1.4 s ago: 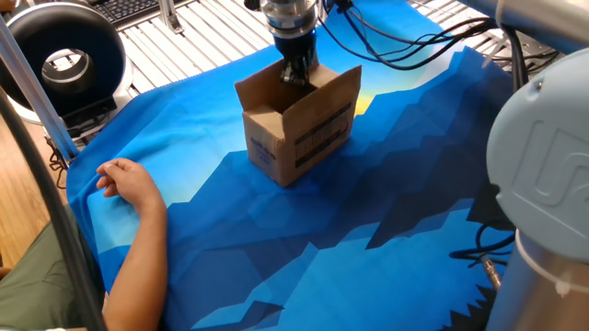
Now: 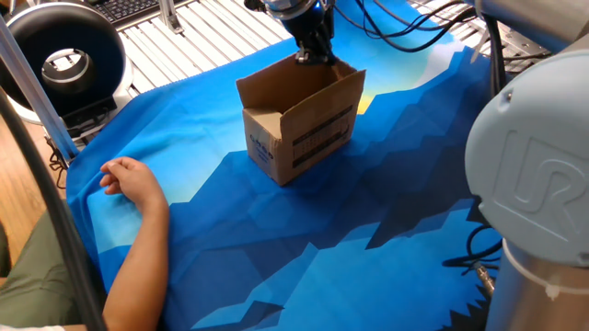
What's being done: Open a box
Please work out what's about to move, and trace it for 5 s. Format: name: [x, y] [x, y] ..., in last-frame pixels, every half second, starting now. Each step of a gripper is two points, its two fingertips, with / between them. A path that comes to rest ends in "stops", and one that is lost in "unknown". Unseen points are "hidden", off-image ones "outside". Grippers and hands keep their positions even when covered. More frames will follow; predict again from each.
brown cardboard box: [300, 118] [300, 117] [300, 116] [299, 115] [295, 118] [295, 117] [295, 117] [294, 117] [289, 119] [284, 121] [279, 125]
gripper: [326, 65]/[326, 64] [334, 62]/[334, 61] [339, 68]/[339, 68] [330, 78]/[330, 78] [325, 78]/[325, 77] [315, 78]/[315, 77] [295, 92]/[295, 92] [282, 105]/[282, 104] [270, 118]/[270, 118] [260, 126]/[260, 126] [250, 121]/[250, 121]

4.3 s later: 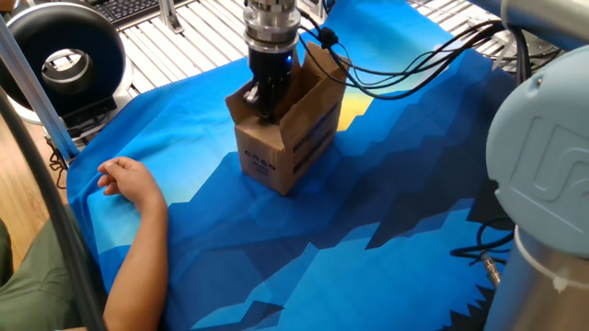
gripper: [263, 125]/[263, 125] [255, 123]/[256, 123] [243, 121]/[244, 121] [228, 133]/[228, 132] [221, 144]/[221, 144] [223, 150]/[223, 150] [225, 147]/[226, 147] [228, 142]/[228, 141] [249, 120]/[249, 120] [264, 93]/[264, 92] [264, 84]/[265, 84]

